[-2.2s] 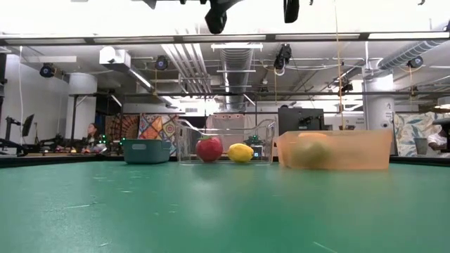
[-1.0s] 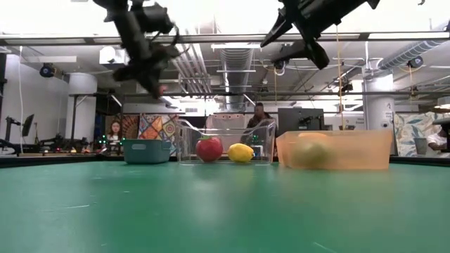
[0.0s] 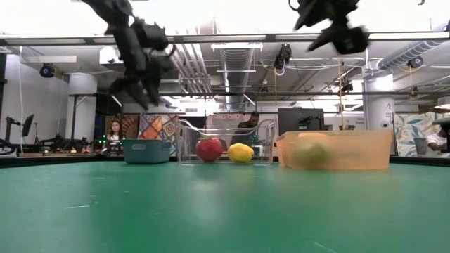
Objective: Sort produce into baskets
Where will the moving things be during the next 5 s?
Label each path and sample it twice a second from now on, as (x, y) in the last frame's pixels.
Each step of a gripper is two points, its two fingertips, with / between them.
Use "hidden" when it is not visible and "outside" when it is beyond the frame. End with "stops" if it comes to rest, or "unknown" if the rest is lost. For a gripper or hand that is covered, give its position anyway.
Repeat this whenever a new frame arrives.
small dark purple fruit: hidden hidden hidden hidden (290, 27) hidden hidden hidden hidden (153, 117) (144, 135)
robot's left gripper: (148, 110)/(156, 106) (180, 59)/(186, 51) (185, 53)/(190, 44) (186, 51)/(190, 41) (218, 15)/outside outside outside outside (236, 33)/(236, 33) (164, 100)/(164, 100) (146, 135)/(149, 134)
robot's right gripper: (294, 32)/(304, 49) (444, 15)/outside outside outside (323, 63)/(325, 64) (266, 7)/(267, 9) outside/(258, 1) (257, 0)/(258, 5) (259, 11)/(265, 24) (265, 21)/(276, 38) (264, 26)/(274, 42)

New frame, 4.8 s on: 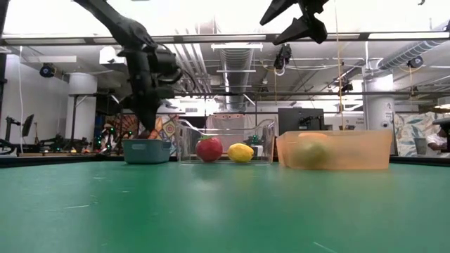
robot's left gripper: (150, 131)/(151, 131) (134, 115)/(139, 114) (87, 17)/(95, 5) outside outside outside outside outside outside (11, 64)/(59, 52) outside
robot's right gripper: (264, 24)/(275, 41) (264, 32)/(272, 46) (260, 45)/(266, 56) (235, 45)/(238, 62) (214, 9)/(217, 27) (209, 14)/(212, 32) (210, 15)/(212, 33) (209, 15)/(212, 33) (209, 15)/(213, 33) (211, 11)/(214, 30) outside/(217, 9)

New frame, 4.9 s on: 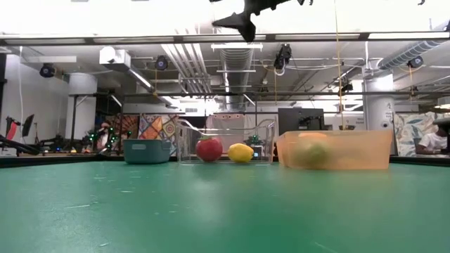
robot's right gripper: (213, 3)/(215, 23) outside outside outside outside outside outside outside outside outside outside

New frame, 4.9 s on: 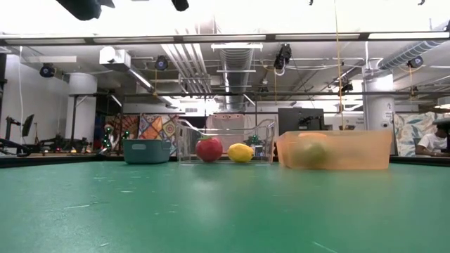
orange-red tomato: hidden (237, 67) (235, 89) (233, 111) (237, 122) (233, 121) (228, 129) (228, 145) (227, 150) stops
robot's left gripper: outside outside (115, 84)/(135, 49) (93, 77)/(110, 37) (73, 70)/(79, 22) (50, 65)/(55, 12) (53, 69)/(60, 20) (54, 76)/(62, 30) outside outside outside
robot's right gripper: outside (233, 50)/(244, 58) (238, 116)/(250, 118) (226, 109)/(241, 113) (227, 110)/(242, 114) (224, 108)/(240, 115) (220, 104)/(236, 113) (219, 103)/(237, 113) (222, 70)/(238, 84) (221, 58)/(236, 74) (223, 59)/(237, 75)

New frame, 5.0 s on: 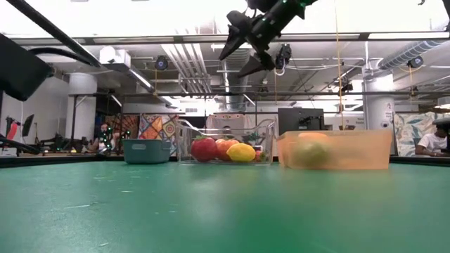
small dark berry: hidden hidden hidden hidden hidden hidden hidden hidden (167, 63) (161, 83) (153, 105)
robot's left gripper: outside (24, 37)/(22, 31) outside outside outside outside outside outside outside outside outside
robot's right gripper: (223, 59)/(237, 75) (240, 21)/(251, 39) outside outside outside outside outside outside (190, 44)/(193, 48) (158, 83)/(162, 86) (147, 100)/(150, 102)

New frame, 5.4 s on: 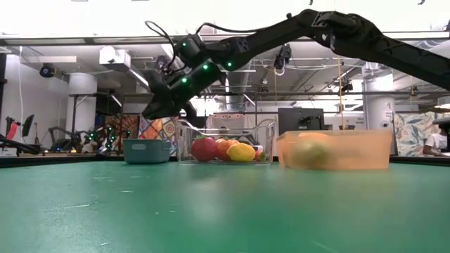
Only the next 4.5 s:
robot's right gripper: (148, 112)/(153, 114) (148, 110)/(157, 115) (158, 78)/(169, 86) (178, 43)/(186, 52) (193, 44)/(200, 54) (196, 44)/(203, 54) (204, 40)/(209, 49) outside/(225, 5) outside outside

